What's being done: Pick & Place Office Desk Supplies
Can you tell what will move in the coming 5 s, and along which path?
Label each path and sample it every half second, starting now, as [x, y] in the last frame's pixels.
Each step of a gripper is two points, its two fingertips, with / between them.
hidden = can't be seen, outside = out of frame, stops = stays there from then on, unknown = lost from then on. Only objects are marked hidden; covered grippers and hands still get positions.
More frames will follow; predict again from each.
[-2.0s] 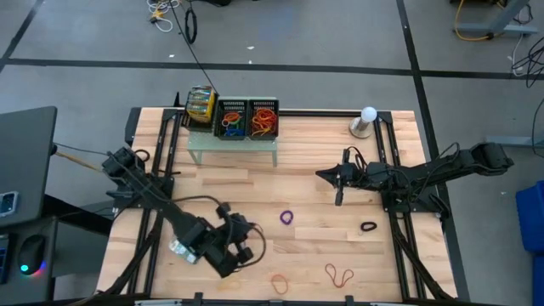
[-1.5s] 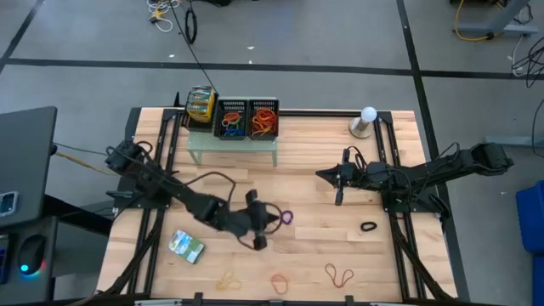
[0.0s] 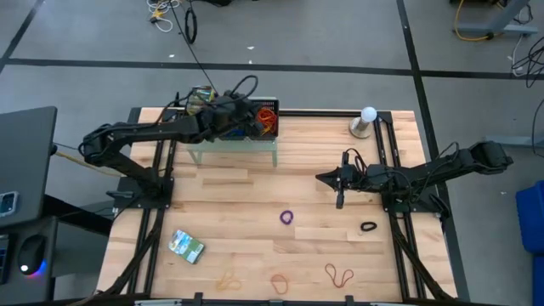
robot's left gripper: [262, 104]/[262, 104] [255, 107]/[259, 111] [264, 105]/[269, 112] [259, 112]/[261, 120] [257, 139]/[257, 140] [256, 166]/[256, 166] [255, 172]/[255, 172] [257, 177]/[257, 178] [257, 177]/[257, 177] [257, 177]/[257, 177] [258, 193]/[258, 197]
robot's right gripper: [316, 177]/[316, 176] [316, 177]/[316, 176] [316, 176]/[316, 175] [316, 176]/[316, 175] [316, 175]/[316, 175] [315, 178]/[315, 177] [326, 201]/[327, 199] [330, 253]/[331, 243] [329, 269]/[329, 259] [329, 260]/[329, 260] [299, 214]/[299, 214]

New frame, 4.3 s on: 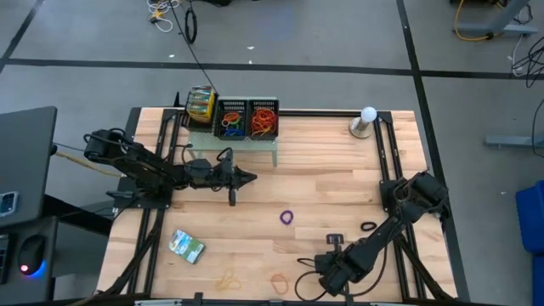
red rubber band: hidden hidden [284, 212] [281, 208] [273, 192] [264, 153] [257, 115] [261, 113] [264, 118] stops
robot's left gripper: [257, 177]/[257, 177] [257, 184]/[257, 186] [273, 196]/[274, 206] [283, 193]/[285, 202] [278, 191]/[278, 192] [263, 160]/[263, 160] [259, 104]/[259, 104] [260, 109]/[262, 112] [253, 104]/[259, 113] [263, 138]/[263, 144] [258, 173]/[258, 174]
robot's right gripper: [328, 265]/[328, 264] [311, 231]/[311, 231] [287, 196]/[287, 196] [280, 195]/[280, 195] [281, 187]/[283, 183] [292, 188]/[293, 185] [287, 187]/[288, 187] [287, 188]/[288, 187] [287, 188]/[287, 188] [285, 188]/[285, 187] [287, 184]/[287, 183]

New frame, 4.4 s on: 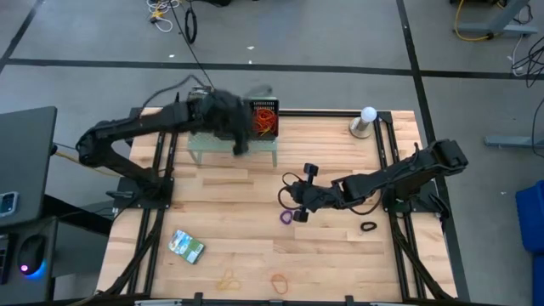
purple hair tie: [286, 217] [286, 217] [286, 217] [285, 214] [283, 206] [280, 198] [278, 194] [276, 194] [271, 191] [264, 186] [242, 145]
robot's left gripper: [258, 121]/[260, 130] [261, 168]/[261, 168] [258, 194]/[258, 195] [261, 196]/[261, 198] [261, 196]/[262, 200] [260, 191]/[261, 195] [263, 189]/[265, 194] [270, 188]/[275, 197] [276, 194]/[277, 195] [267, 186]/[268, 188] [242, 151]/[243, 152]
robot's right gripper: [286, 189]/[286, 188] [284, 186]/[284, 185] [301, 199]/[301, 199] [292, 215]/[294, 209] [285, 214]/[286, 212] [285, 203]/[285, 202] [285, 186]/[285, 186] [282, 188]/[283, 187] [279, 194]/[280, 193] [277, 195]/[280, 188] [274, 198]/[274, 197]

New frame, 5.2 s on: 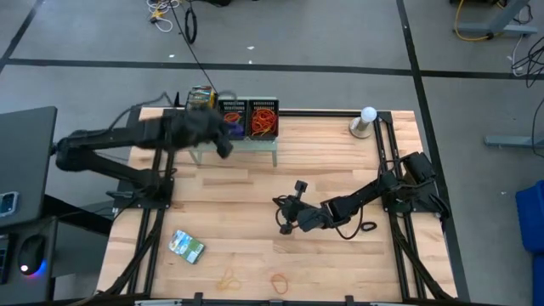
robot's left gripper: [232, 125]/[233, 126] [231, 116]/[234, 119] [231, 115]/[236, 122] [253, 180]/[253, 180] [259, 212]/[259, 213] [247, 254]/[247, 256] [224, 282]/[230, 290] [219, 283]/[226, 291] [220, 283]/[224, 289] [227, 266]/[227, 266] [252, 229]/[252, 229]
robot's right gripper: [273, 199]/[273, 198] [273, 199]/[273, 199] [273, 199]/[273, 199] [289, 199]/[289, 199] [298, 191]/[298, 190] [298, 190]/[298, 189] [298, 185]/[298, 184] [297, 185]/[298, 184] [297, 184]/[297, 184] [296, 184]/[296, 183] [297, 189]/[297, 188]

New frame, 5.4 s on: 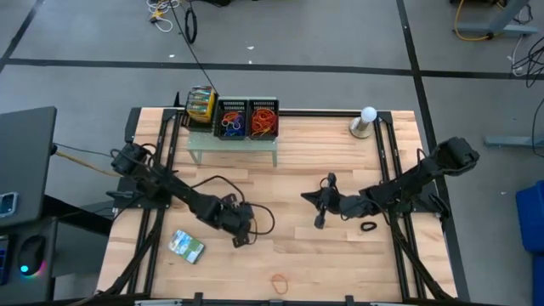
robot's left gripper: [247, 221]/[247, 222] [247, 216]/[248, 226] [251, 215]/[250, 222] [252, 217]/[252, 218] [253, 194]/[253, 194] [262, 128]/[262, 128] [261, 103]/[261, 103] [260, 101]/[261, 103] [252, 110]/[255, 117] [263, 151]/[263, 151] [258, 116]/[258, 116]

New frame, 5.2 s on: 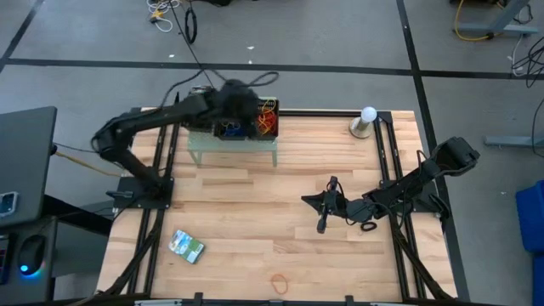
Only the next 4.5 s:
blue-green battery pack: [187, 247] [187, 247] [187, 247] [187, 247] [187, 247] [187, 247] [187, 247] [201, 240] [212, 228] [214, 225]
robot's left gripper: [262, 114]/[262, 114] [267, 112]/[267, 112] [263, 121]/[263, 121] [260, 116]/[260, 116] [256, 146]/[256, 146] [233, 200]/[234, 201] [185, 254]/[185, 255] [199, 249]/[199, 249] [227, 224]/[227, 227] [186, 214]/[186, 222]

